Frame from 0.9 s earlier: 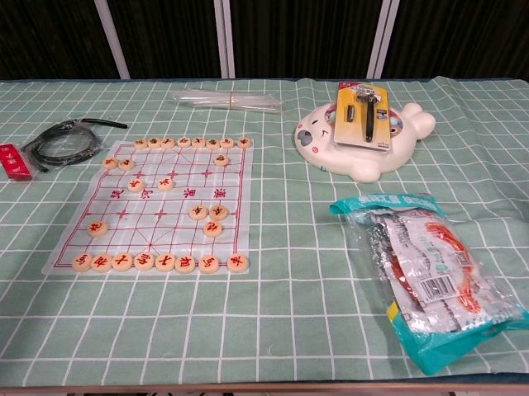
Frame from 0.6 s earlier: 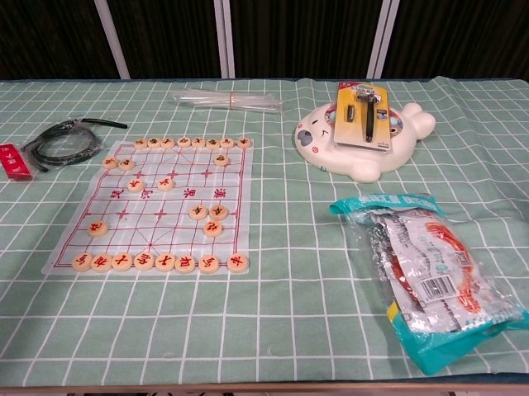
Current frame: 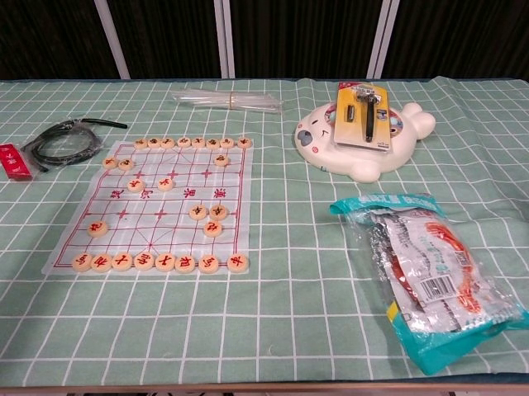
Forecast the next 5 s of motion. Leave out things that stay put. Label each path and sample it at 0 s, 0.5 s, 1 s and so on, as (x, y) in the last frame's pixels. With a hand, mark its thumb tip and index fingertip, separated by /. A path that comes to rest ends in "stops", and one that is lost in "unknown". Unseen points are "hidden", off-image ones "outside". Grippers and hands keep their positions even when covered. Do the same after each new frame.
left robot hand: outside outside outside (34, 143)/(49, 106) (60, 146)/(72, 121) (93, 151)/(101, 134) (108, 156)/(115, 142) (110, 162)/(116, 147) (111, 166)/(117, 150) (111, 168)/(117, 153) (111, 170)/(116, 155)

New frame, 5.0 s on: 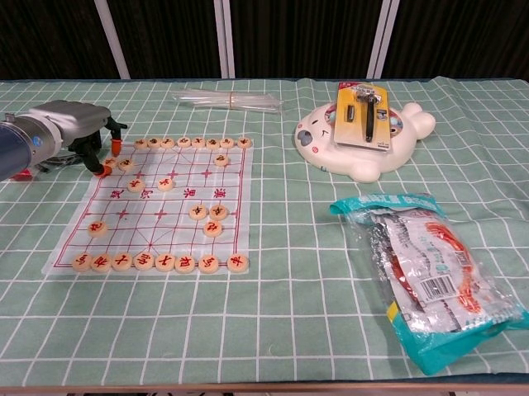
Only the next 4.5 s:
round wooden xiangqi piece with red character: (110, 163) (110, 163) (112, 144) (120, 149) (125, 153) (125, 156) stops
left robot hand: (111, 170)/(116, 155) (110, 169)/(115, 157) (111, 149)/(116, 138) (119, 154)/(125, 142) (124, 158)/(129, 146) (125, 161)/(130, 149) (125, 165)/(132, 150) (125, 167)/(138, 134) (125, 147)/(138, 85) outside

